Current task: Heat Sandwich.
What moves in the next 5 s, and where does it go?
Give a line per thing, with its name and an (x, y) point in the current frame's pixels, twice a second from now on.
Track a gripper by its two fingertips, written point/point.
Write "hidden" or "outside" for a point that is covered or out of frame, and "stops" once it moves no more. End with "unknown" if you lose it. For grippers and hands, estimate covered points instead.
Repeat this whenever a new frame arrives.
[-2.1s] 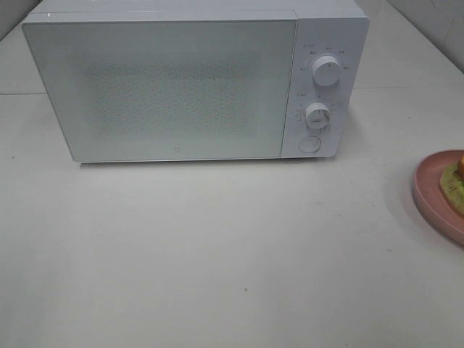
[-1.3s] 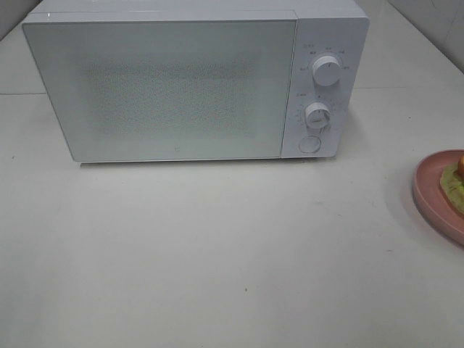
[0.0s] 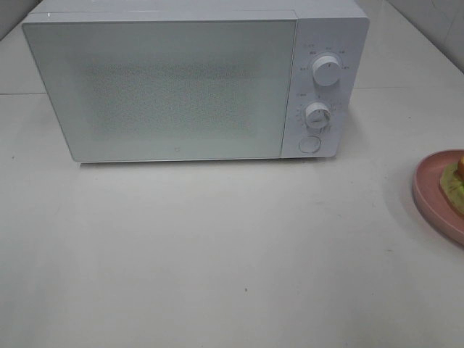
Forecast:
black robot gripper: outside outside (460, 109)/(463, 91) (438, 110)/(439, 82) (399, 138)/(402, 115) (358, 169)/(363, 153) (335, 179)/(340, 164) (339, 169)/(345, 156) (346, 160)/(353, 149) (348, 169)/(352, 161) (350, 178)/(352, 173)

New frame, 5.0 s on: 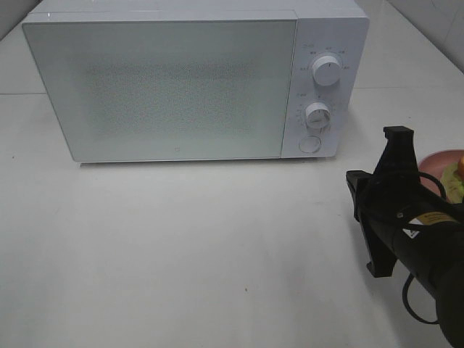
white microwave door: (167, 91) (167, 91) (167, 91) (167, 91) (167, 91) (163, 96) (143, 123) (123, 150) (102, 160) stops
black robot gripper: (350, 178)/(352, 173) (327, 166)/(328, 161) (303, 154)/(304, 149) (307, 151)/(308, 145) (310, 148)/(310, 143) (307, 147)/(308, 142) (307, 147)/(308, 142) (307, 147)/(307, 142) (307, 145)/(308, 140) (307, 137)/(308, 131) (313, 167)/(313, 161)

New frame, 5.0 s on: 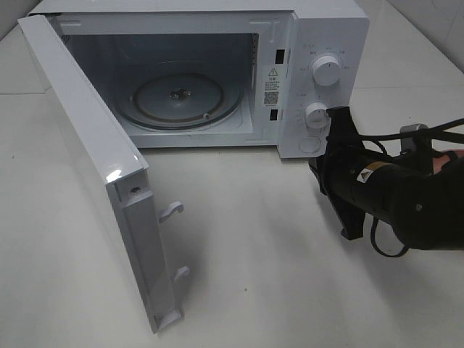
black robot gripper: (313, 167)/(313, 161) (313, 187)/(311, 182) (316, 214)/(313, 205) (332, 221)/(336, 210) (354, 213)/(373, 203) (377, 205)/(409, 196) (412, 198)/(445, 188) (411, 206)/(455, 194) (401, 218)/(455, 205) (407, 224)/(447, 212) (423, 223)/(439, 215)

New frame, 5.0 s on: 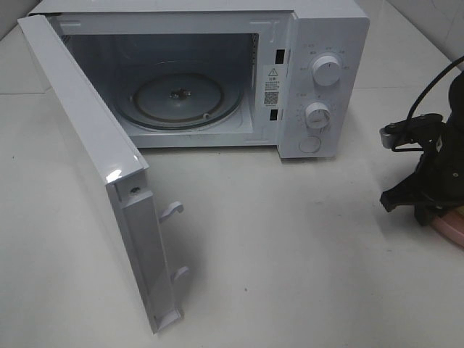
pink plate with sandwich: (463, 199) (463, 199) (463, 199) hidden hidden hidden hidden hidden (431, 212) (413, 211) (397, 207)
black robot gripper: (423, 223)/(439, 215) (425, 220)/(433, 213) (433, 224)/(439, 216) (443, 225)/(448, 216) (453, 225)/(457, 216) (461, 228)/(463, 218) (456, 235)/(460, 224) (447, 227)/(450, 216) (437, 219)/(439, 207) (420, 208)/(421, 196) (407, 193)/(408, 180)

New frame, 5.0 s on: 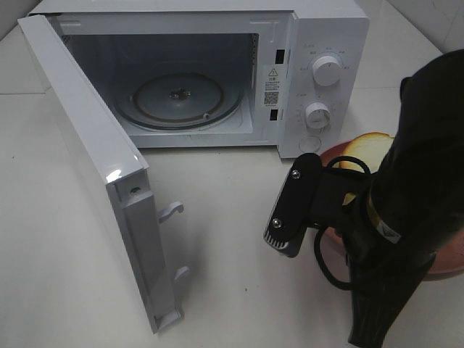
pink plate with sandwich: (397, 207) (361, 189) (310, 177) (291, 173) (277, 165) (263, 161) (253, 163) (241, 156) (221, 141) (203, 131) (188, 123)
black robot gripper: (407, 193)/(408, 180) (373, 162)/(373, 147) (334, 155)/(334, 140) (318, 152)/(316, 138) (306, 147)/(303, 133) (297, 141)/(294, 127) (292, 139)/(289, 127) (279, 131)/(276, 119) (255, 111)/(252, 98) (235, 98)/(232, 86) (217, 89)/(215, 78)

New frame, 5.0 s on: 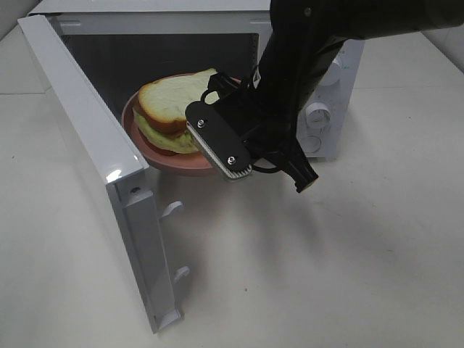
pink plate with sandwich: (188, 123) (178, 115) (173, 109) (172, 100) (173, 95) (175, 95) (178, 95) (180, 99) stops
black robot gripper: (217, 89)/(215, 78) (202, 83)/(200, 72) (194, 78)/(192, 67) (187, 72)/(186, 61) (186, 68)/(185, 54) (188, 68)/(187, 49) (191, 67)/(190, 43) (199, 88)/(200, 40) (202, 91)/(204, 40) (215, 99)/(221, 43) (226, 105)/(234, 45)

